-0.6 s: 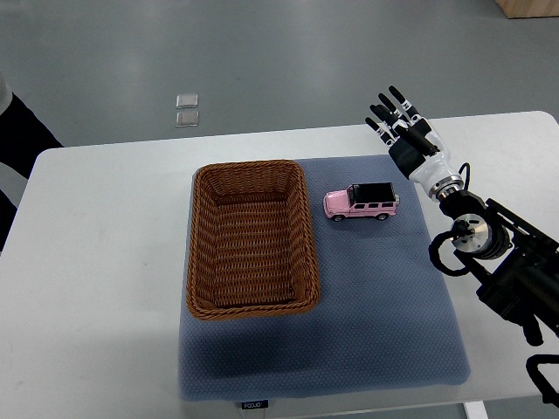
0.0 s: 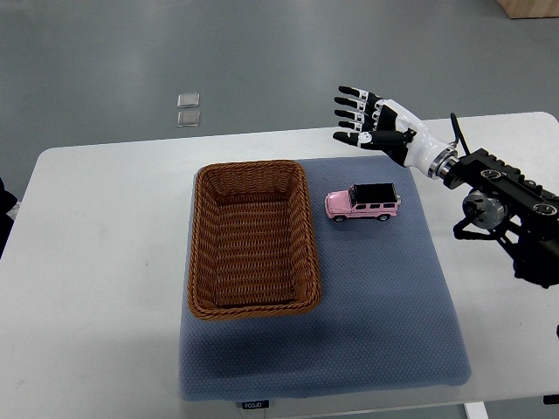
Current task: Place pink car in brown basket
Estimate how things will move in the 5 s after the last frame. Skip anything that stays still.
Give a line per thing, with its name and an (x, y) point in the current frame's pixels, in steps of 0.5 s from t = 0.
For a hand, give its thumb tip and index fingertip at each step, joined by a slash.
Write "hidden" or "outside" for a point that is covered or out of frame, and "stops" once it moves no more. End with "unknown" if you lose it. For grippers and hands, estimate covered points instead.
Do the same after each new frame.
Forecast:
pink toy car: (362, 203) (362, 203) (362, 203) (367, 197) (375, 163) (306, 171) (228, 202) (234, 223) (239, 231) stops
black and white robot hand: (335, 136)/(339, 123) (355, 179)/(339, 151) (374, 222)/(340, 178) (382, 212)/(354, 180) (393, 180)/(364, 145) (332, 185)/(295, 150) (252, 213)/(215, 179) (255, 235)/(220, 202) (271, 201)/(224, 155) (343, 140)/(315, 114) (385, 112)/(367, 96)

